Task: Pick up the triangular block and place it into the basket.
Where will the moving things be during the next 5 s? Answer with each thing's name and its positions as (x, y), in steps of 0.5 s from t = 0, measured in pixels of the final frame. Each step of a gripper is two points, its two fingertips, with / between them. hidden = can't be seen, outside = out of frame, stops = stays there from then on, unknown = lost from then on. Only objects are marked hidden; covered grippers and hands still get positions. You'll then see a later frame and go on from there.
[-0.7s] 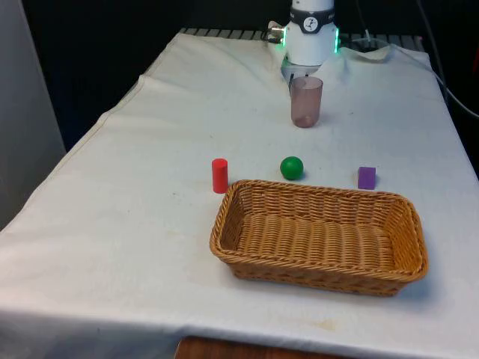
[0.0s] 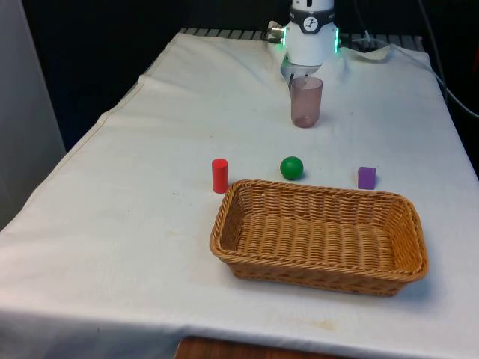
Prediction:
purple triangular block: (367, 178) (367, 178) (367, 178) (367, 178) (367, 178) (367, 178) (367, 178) (367, 178) (367, 178) (367, 177) (369, 166)
black two-finger gripper: outside outside (352, 61)/(411, 62) (362, 77)/(421, 80) (365, 104)/(422, 107) (352, 124)/(407, 127) (345, 139)/(399, 142) (344, 153)/(397, 157) (347, 166)/(390, 169) (354, 172)/(379, 174) (358, 162)/(379, 164)

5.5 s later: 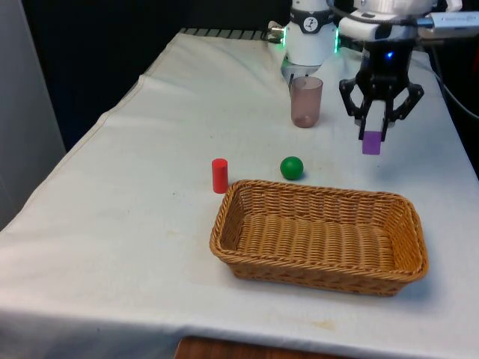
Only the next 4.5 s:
purple triangular block: (371, 143) (372, 131) (365, 138) (349, 165) (327, 200) (308, 228) (300, 227) (291, 236) stops
black two-finger gripper: (361, 139)/(382, 141) (360, 127)/(383, 130) (353, 134)/(378, 137) (337, 160)/(362, 164) (315, 194)/(340, 200) (297, 222)/(323, 228) (289, 217)/(331, 226) (281, 204)/(344, 216) (284, 171)/(349, 184) (287, 138)/(351, 150)

